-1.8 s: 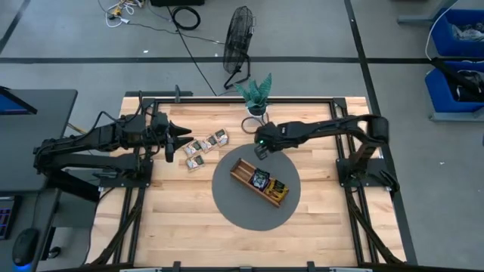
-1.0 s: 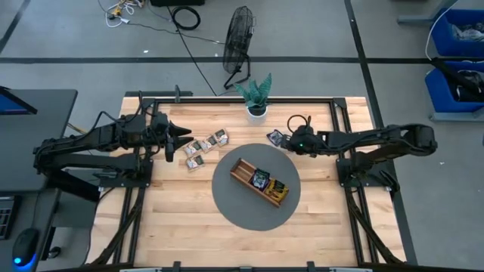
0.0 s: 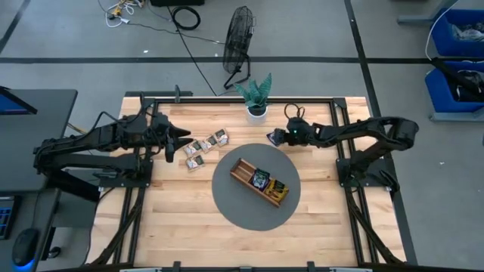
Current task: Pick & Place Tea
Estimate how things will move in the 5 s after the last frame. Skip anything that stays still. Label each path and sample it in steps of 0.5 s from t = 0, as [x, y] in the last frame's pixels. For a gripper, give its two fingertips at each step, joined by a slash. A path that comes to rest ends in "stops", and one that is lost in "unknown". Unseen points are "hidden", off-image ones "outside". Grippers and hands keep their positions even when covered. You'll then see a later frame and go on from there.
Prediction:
purple tea packet: [276, 138] hidden [280, 139] [280, 138] hidden hidden hidden [259, 149] [258, 151] [256, 155] [251, 156]
robot's left gripper: [191, 133]/[193, 140] [190, 134]/[193, 140] [190, 134]/[193, 140] [190, 134]/[193, 140] [189, 136]/[192, 141] [189, 134]/[192, 139] [190, 135]/[193, 139] [208, 146]/[210, 147] [227, 144]/[230, 142] [241, 152]/[243, 148] [240, 154]/[243, 151]
robot's right gripper: [276, 137]/[281, 138] [281, 144]/[287, 143] [280, 143]/[284, 139] [282, 148]/[286, 144] [281, 151]/[284, 147] [284, 149]/[284, 148] [282, 146]/[282, 146] [265, 152]/[265, 152] [260, 161]/[260, 161] [261, 167]/[261, 167] [256, 170]/[256, 170]

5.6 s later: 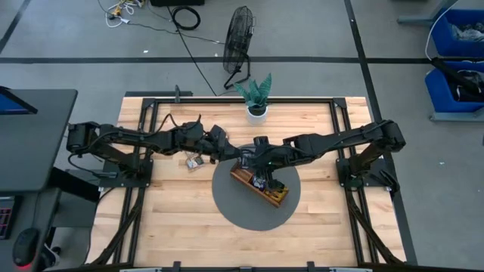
purple tea packet: [247, 158] [246, 159] [245, 160] [246, 157] [248, 151] [248, 149] [249, 151] [252, 157] [255, 163] [258, 172] [258, 178]
robot's left gripper: [240, 156]/[242, 153] [239, 157]/[241, 155] [240, 156]/[240, 156] [241, 157]/[241, 157] [243, 149]/[243, 149] [241, 147]/[241, 147] [241, 146]/[241, 147] [236, 138]/[234, 141] [218, 128]/[220, 132] [204, 129]/[206, 133] [202, 131]/[204, 135]
robot's right gripper: [250, 167]/[250, 167] [248, 167]/[248, 167] [251, 164]/[251, 164] [257, 158]/[259, 151] [256, 147]/[259, 140] [249, 149]/[252, 144] [251, 149]/[252, 149] [262, 156]/[262, 156] [264, 160]/[264, 160] [260, 168]/[260, 168] [264, 174]/[264, 174]

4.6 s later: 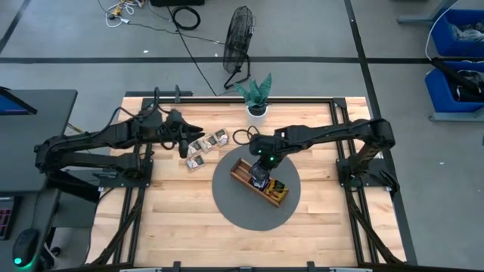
robot's left gripper: [203, 130]/[205, 134] [202, 131]/[204, 135] [202, 131]/[204, 135] [202, 131]/[203, 135] [202, 132]/[203, 136] [203, 135]/[205, 138] [207, 140]/[212, 145] [212, 136]/[217, 141] [215, 133]/[221, 138] [214, 130]/[220, 137] [214, 136]/[216, 139]
robot's right gripper: [260, 170]/[260, 170] [264, 173]/[264, 173] [261, 176]/[261, 176] [260, 182]/[260, 181] [258, 183]/[261, 178] [252, 177]/[256, 171] [248, 171]/[253, 167] [246, 177]/[251, 172] [247, 178]/[252, 174] stops

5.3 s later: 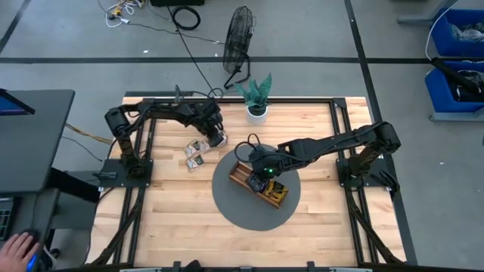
beige tea packet: [220, 139] [221, 145] [222, 150] [225, 156] [229, 158] [232, 148] [235, 139] [235, 131] [230, 130] [228, 135] [226, 146]
robot's left gripper: [216, 137]/[216, 137] [218, 136]/[218, 136] [218, 142]/[218, 142] [221, 151]/[221, 151] [224, 151]/[224, 151] [225, 148]/[225, 148] [223, 139]/[224, 148] [225, 134]/[225, 142] [226, 132]/[226, 138] [226, 137]/[226, 138] [220, 155]/[220, 155]
robot's right gripper: [250, 179]/[255, 174] [249, 175]/[254, 170] [238, 159]/[243, 156] [232, 150]/[236, 148] [231, 150]/[235, 148] [232, 151]/[233, 150] [242, 140]/[242, 140] [239, 130]/[239, 130] [234, 129]/[234, 129] [233, 130]/[233, 129] [239, 140]/[241, 137]

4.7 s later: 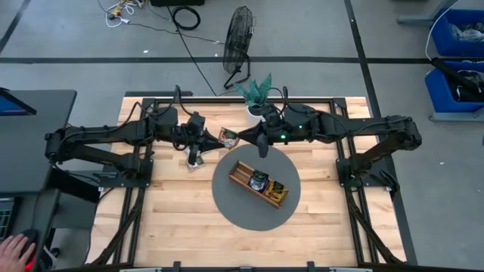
beige tea packet: [228, 138] [225, 150] [228, 149] [231, 148] [238, 148] [247, 153] [245, 163] [243, 170] stops
robot's left gripper: [224, 144]/[224, 145] [219, 156]/[219, 157] [220, 158]/[220, 159] [220, 158]/[220, 159] [216, 143]/[216, 147] [218, 145]/[217, 148] [204, 152]/[204, 154] [200, 149]/[200, 150] stops
robot's right gripper: [237, 136]/[238, 134] [237, 145]/[240, 141] [231, 152]/[233, 148] [231, 152]/[231, 152] [245, 147]/[245, 147] [253, 150]/[253, 150] [245, 161]/[245, 161] [245, 165]/[245, 165] stops

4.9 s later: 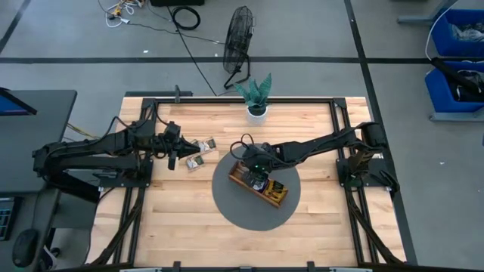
beige tea packet: [207, 145] [207, 145] [207, 145] [207, 145] [207, 145] [207, 145] [207, 145] [209, 145] [212, 142] [216, 138] [225, 141]
robot's left gripper: [200, 150]/[200, 151] [200, 150]/[200, 151] [200, 150]/[200, 151] [197, 145]/[198, 149] [194, 147]/[199, 150] [201, 139]/[207, 143] [197, 142]/[204, 148] [200, 145]/[203, 148] [204, 145]/[204, 145] [208, 141]/[208, 141] [217, 143]/[217, 143]
robot's right gripper: [246, 166]/[246, 166] [246, 168]/[247, 167] [245, 168]/[250, 162] [245, 162]/[250, 156] [246, 158]/[251, 153] [247, 159]/[251, 154] [248, 160]/[252, 155] [248, 157]/[253, 152] [248, 155]/[253, 150] [239, 150]/[244, 146] [233, 135]/[238, 133]

